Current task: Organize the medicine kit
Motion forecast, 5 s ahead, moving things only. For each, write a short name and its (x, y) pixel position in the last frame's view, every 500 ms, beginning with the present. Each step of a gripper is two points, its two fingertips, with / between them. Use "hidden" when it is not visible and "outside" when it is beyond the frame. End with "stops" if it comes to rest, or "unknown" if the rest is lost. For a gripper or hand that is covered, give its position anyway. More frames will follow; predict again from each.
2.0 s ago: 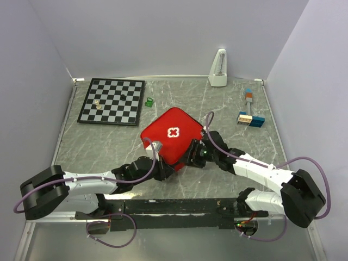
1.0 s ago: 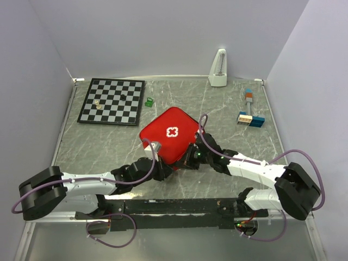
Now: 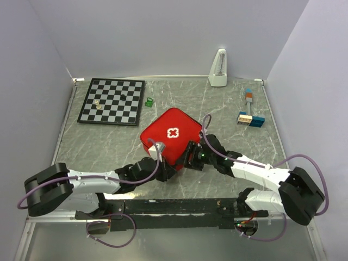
red first-aid kit case: (172, 139) (169, 139) (166, 140) (166, 140) (165, 140) (164, 140) (163, 140) (163, 140) (163, 140) (163, 139) (169, 139)
robot's right gripper: (176, 161)/(184, 165) (178, 162)/(178, 162) (181, 160)/(181, 160) (195, 150)/(195, 150) (179, 157)/(185, 160) (176, 163)/(178, 164) (178, 161)/(179, 162) (193, 142)/(198, 145) (192, 127)/(197, 130) (194, 129)/(194, 129) (204, 131)/(204, 131)

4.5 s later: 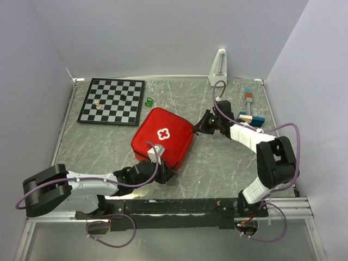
red first-aid kit case: (163, 139) (170, 139) (173, 139) (171, 138) (173, 137) (177, 136) (180, 136) (179, 135) (177, 135) (173, 136) (171, 137)
robot's left gripper: (176, 173)/(176, 173) (176, 173)/(176, 173) (168, 171)/(168, 171) (163, 169)/(163, 169) (171, 170)/(171, 170) (195, 168)/(195, 168) (195, 169)/(195, 169) (195, 169)/(195, 169) (194, 169)/(194, 169) (180, 171)/(180, 171) (161, 177)/(161, 177)
robot's right gripper: (194, 128)/(194, 128) (204, 131)/(204, 131) (207, 135)/(207, 135) (205, 136)/(206, 136) (198, 125)/(207, 129) (200, 142)/(209, 146) (193, 159)/(200, 162) (193, 158)/(194, 159) (193, 158)/(193, 158) (185, 158)/(186, 158) (184, 158)/(185, 158)

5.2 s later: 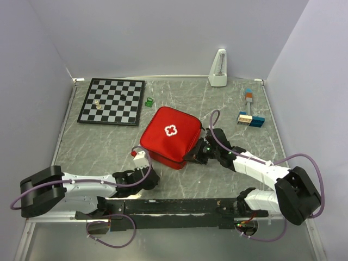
red first-aid kit case: (171, 138) (171, 137) (171, 137) (171, 137) (171, 137) (171, 136) (171, 136) (171, 136) (171, 136) (173, 136) (177, 133)
robot's left gripper: (158, 177)/(158, 177) (159, 172)/(168, 173) (161, 163)/(169, 163) (152, 155)/(160, 154) (152, 157)/(160, 156) (151, 152)/(160, 151) (172, 165)/(184, 169) (176, 164)/(186, 167) (160, 158)/(171, 160) (149, 155)/(161, 154) (156, 147)/(166, 146)
robot's right gripper: (184, 158)/(185, 158) (185, 156)/(189, 157) (189, 159)/(189, 159) (185, 163)/(187, 162) (176, 165)/(180, 164) (182, 161)/(188, 158) (191, 152)/(198, 152) (192, 146)/(198, 146) (204, 114)/(211, 118) (190, 113)/(198, 117) (197, 116)/(205, 119)

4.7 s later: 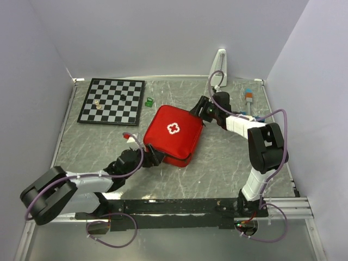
red first-aid kit case: (173, 135) (178, 131) stops
robot's left gripper: (154, 153)/(165, 153) (156, 144)/(166, 142) (146, 131)/(157, 129) (134, 142)/(144, 138) (158, 151)/(166, 153) (158, 150)/(169, 153) (161, 152)/(168, 153) (163, 151)/(168, 153) (162, 153)/(167, 154) (164, 153)/(165, 154) (163, 153)/(163, 153)
robot's right gripper: (189, 113)/(197, 116) (200, 119)/(208, 122) (203, 125)/(212, 129) (200, 125)/(209, 128) (174, 133)/(182, 133) stops

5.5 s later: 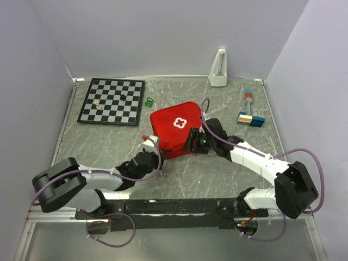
robot's left gripper: (166, 155)/(166, 155) (179, 160)/(179, 160) (181, 162)/(181, 162) (180, 162)/(180, 162) (178, 163)/(178, 163) stops
robot's right gripper: (182, 148)/(191, 150) (198, 140)/(207, 145) (211, 135)/(217, 138) (214, 131)/(214, 131) (214, 128)/(214, 128) (211, 124)/(218, 129) (184, 143)/(191, 144) (176, 150)/(183, 151) (179, 161)/(186, 162) (175, 159)/(180, 161) (176, 158)/(177, 159)

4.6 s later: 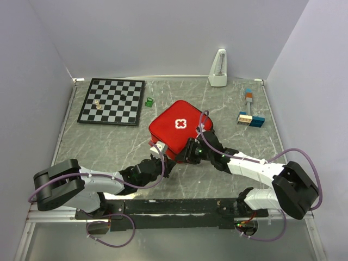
red first-aid kit case: (181, 131) (180, 131) (180, 131) (180, 131) (180, 131) (181, 130) (182, 129) (183, 125) (182, 123) stops
robot's left gripper: (176, 162)/(176, 162) (175, 162)/(176, 162) (171, 160)/(177, 164) (171, 160)/(178, 164) (174, 155)/(181, 158) (179, 153)/(185, 155) (179, 153)/(185, 154) (183, 149)/(189, 149) (184, 148)/(188, 147) (183, 148)/(186, 147) (168, 150)/(174, 150)
robot's right gripper: (175, 158)/(178, 159) (176, 158)/(177, 159) (174, 157)/(177, 159) (172, 156)/(177, 159) (183, 151)/(190, 153) (185, 142)/(192, 144) (186, 137)/(193, 138) (187, 133)/(194, 134) (186, 133)/(192, 134) (184, 133)/(190, 134) (184, 134)/(190, 135)

